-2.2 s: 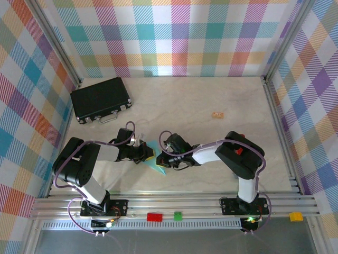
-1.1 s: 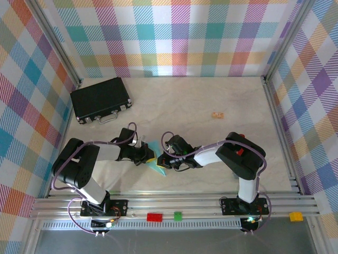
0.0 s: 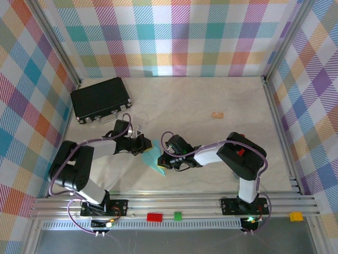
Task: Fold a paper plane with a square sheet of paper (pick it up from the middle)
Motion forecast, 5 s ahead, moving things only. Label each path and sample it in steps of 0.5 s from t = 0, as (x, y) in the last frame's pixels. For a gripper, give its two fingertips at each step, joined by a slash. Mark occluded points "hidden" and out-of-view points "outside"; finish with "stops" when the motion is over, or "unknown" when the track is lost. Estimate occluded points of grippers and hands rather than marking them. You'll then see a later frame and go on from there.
robot's left gripper: (153, 147)/(153, 147) (150, 147)/(150, 147) (143, 139)/(143, 139) (151, 144)/(151, 144) (152, 154)/(153, 154) stops
robot's right gripper: (158, 166)/(158, 166) (158, 166)/(158, 166) (158, 166)/(158, 166) (159, 168)/(159, 168) (157, 167)/(158, 167) (155, 164)/(155, 164) (162, 170)/(162, 170) (163, 175)/(163, 175) (169, 178)/(172, 179) (163, 177)/(168, 180) (163, 174)/(168, 177)

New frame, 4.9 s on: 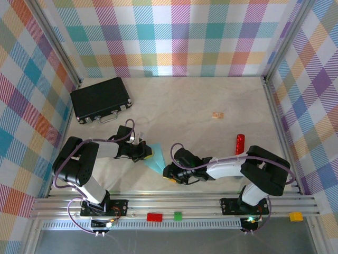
light blue folded paper: (155, 159) (155, 159) (155, 159) (154, 159) (154, 160) (153, 160) (157, 157) (166, 147) (179, 140) (179, 146) (173, 152)
robot's left gripper: (153, 154)/(153, 154) (153, 154)/(153, 154) (152, 154)/(153, 154) (151, 154)/(151, 154) (151, 154)/(151, 154) (151, 154)/(151, 154) (149, 151)/(151, 149) (145, 147)/(148, 145) (134, 149)/(138, 147) (119, 151)/(126, 146) (127, 150)/(132, 147)
robot's right gripper: (163, 175)/(168, 178) (161, 172)/(166, 175) (162, 172)/(166, 175) (164, 175)/(170, 178) (162, 174)/(166, 177) (161, 170)/(163, 172) (164, 171)/(164, 171) (173, 160)/(173, 160) (190, 152)/(190, 152) (171, 170)/(176, 166) (172, 160)/(175, 160)

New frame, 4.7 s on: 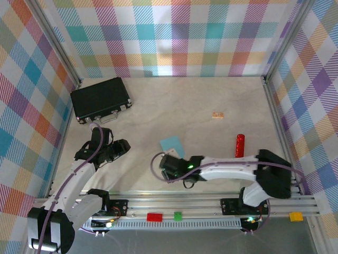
light blue folded paper: (174, 150) (172, 153) (170, 155) (168, 157) (168, 158) (168, 158) stops
robot's left gripper: (120, 151)/(127, 146) (128, 151)/(133, 148) (133, 151)/(137, 149) (140, 149)/(141, 148) (160, 149)/(160, 149) (165, 149)/(165, 149) (161, 155)/(161, 155) stops
robot's right gripper: (167, 173)/(176, 167) (171, 161)/(172, 162) (168, 167)/(169, 167) (163, 166)/(165, 167) (183, 155)/(186, 156) (181, 160)/(186, 163) (173, 160)/(180, 164) (170, 160)/(176, 164) (166, 167)/(172, 172) (165, 163)/(171, 168) (165, 153)/(170, 157)

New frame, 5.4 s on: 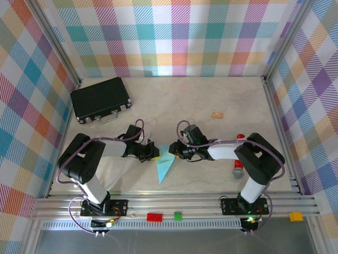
robot's left gripper: (160, 156)/(160, 156) (159, 151)/(160, 151) (162, 158)/(162, 158) (162, 160)/(162, 160) (162, 160)/(162, 160) (163, 161)/(167, 161) (164, 168)/(169, 172) (164, 169)/(170, 175) (164, 168)/(168, 172) stops
robot's right gripper: (168, 152)/(171, 153) (172, 155)/(172, 155) (174, 159)/(174, 159) (169, 156)/(172, 158) (172, 156)/(172, 156) (177, 152)/(177, 153) stops

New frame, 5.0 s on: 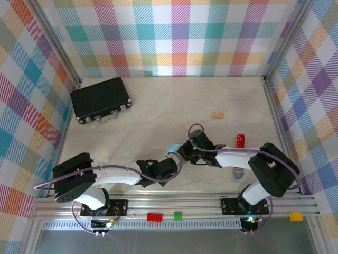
robot's right gripper: (177, 152)/(178, 153) (177, 152)/(177, 152) (177, 152)/(177, 152) (177, 152)/(177, 152) (183, 148)/(188, 154) (196, 155)/(202, 162) (193, 156)/(199, 161) (190, 156)/(195, 161) (171, 150)/(178, 156) (171, 153)/(176, 157) (171, 156)/(174, 158)

